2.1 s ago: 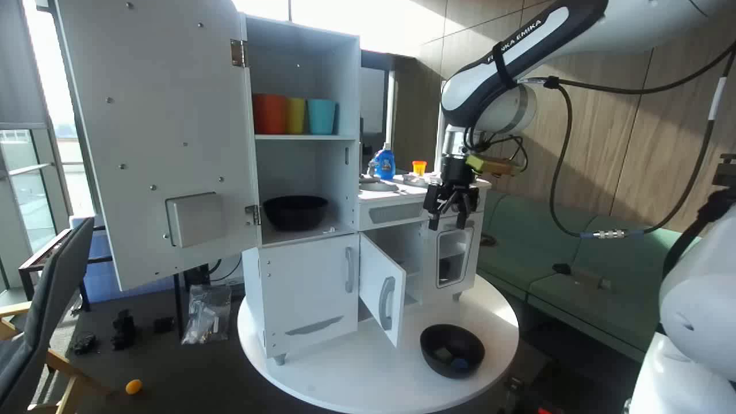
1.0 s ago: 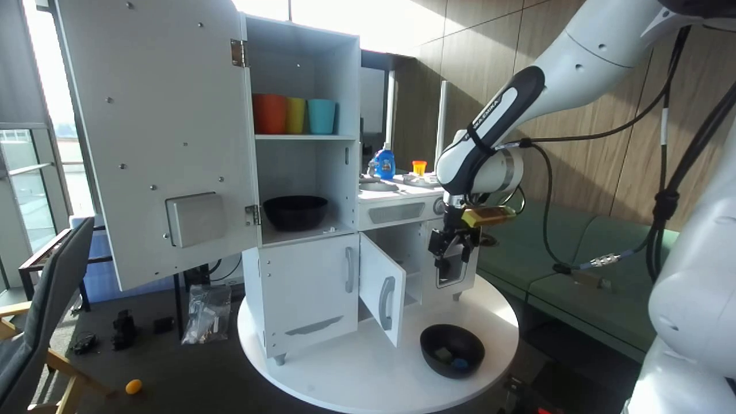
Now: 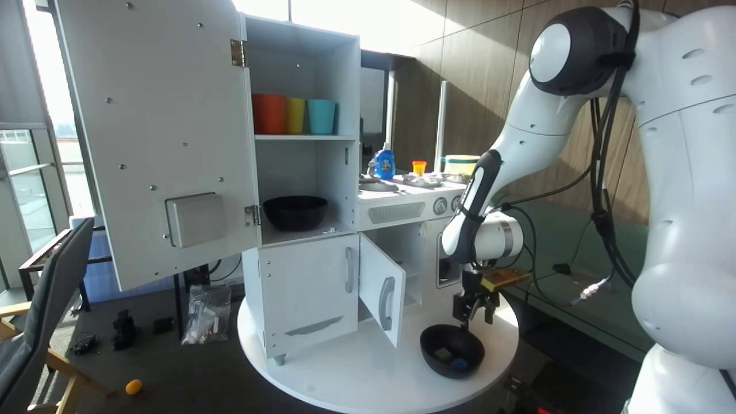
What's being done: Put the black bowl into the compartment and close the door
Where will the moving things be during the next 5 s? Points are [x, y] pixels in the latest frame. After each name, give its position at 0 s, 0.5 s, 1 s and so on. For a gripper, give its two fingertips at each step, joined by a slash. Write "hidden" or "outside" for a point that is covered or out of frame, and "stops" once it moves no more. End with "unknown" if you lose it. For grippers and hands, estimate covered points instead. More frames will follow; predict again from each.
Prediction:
black bowl with small toys: [452, 351] [452, 351] [452, 351] [448, 348] [439, 342] [433, 339] [430, 333] [431, 323] [427, 296] [416, 280] [401, 273]
gripper: [488, 323]/[466, 332] [481, 331]/[460, 340] [470, 344]/[454, 351] [465, 348]/[459, 350] [465, 345]/[462, 345] [462, 341]/[461, 341] [459, 342]/[458, 342] [460, 329]/[459, 329] [455, 303]/[453, 303] [445, 288]/[444, 288] [428, 281]/[427, 280]

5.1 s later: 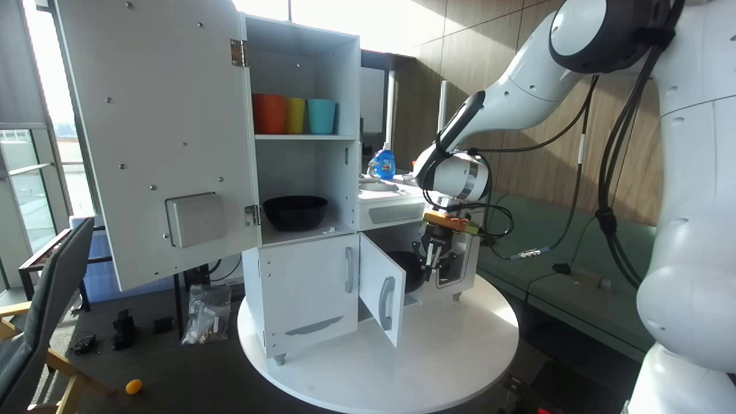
black bowl with small toys: [399, 273] [394, 263] stops
gripper: [428, 281]/[426, 280] [421, 274]/[420, 273] [413, 277]/[412, 277] [406, 276]/[404, 275] [409, 278]/[398, 269] [412, 275]/[394, 256] [423, 273]/[406, 253] [437, 268]/[420, 246] [463, 279]/[438, 259] [474, 267]/[444, 251] [443, 258]/[413, 244]

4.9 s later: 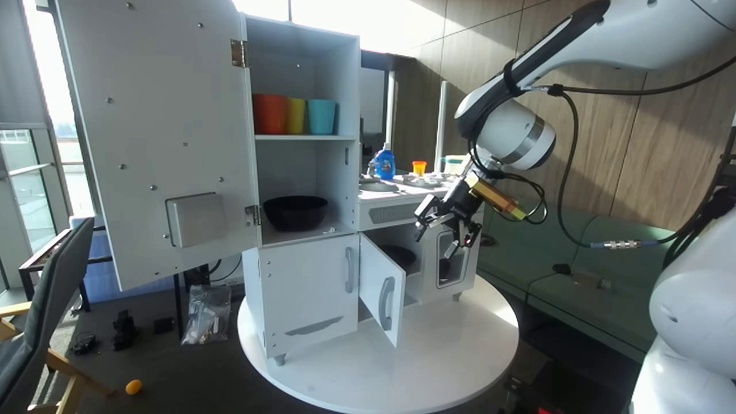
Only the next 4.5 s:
small white cabinet door with gray handle: [382, 287] [382, 287] [382, 287] [381, 288] [378, 289] [386, 286] [398, 277] [401, 267] [398, 260] [398, 259]
gripper: [447, 258]/[417, 242] [410, 255]/[380, 248] [378, 242]/[348, 245] [378, 246]/[349, 255] [375, 253]/[346, 264] [391, 253]/[362, 264] [417, 244]/[389, 254] [428, 235]/[400, 243] [432, 224]/[404, 226] [449, 216]/[422, 213]

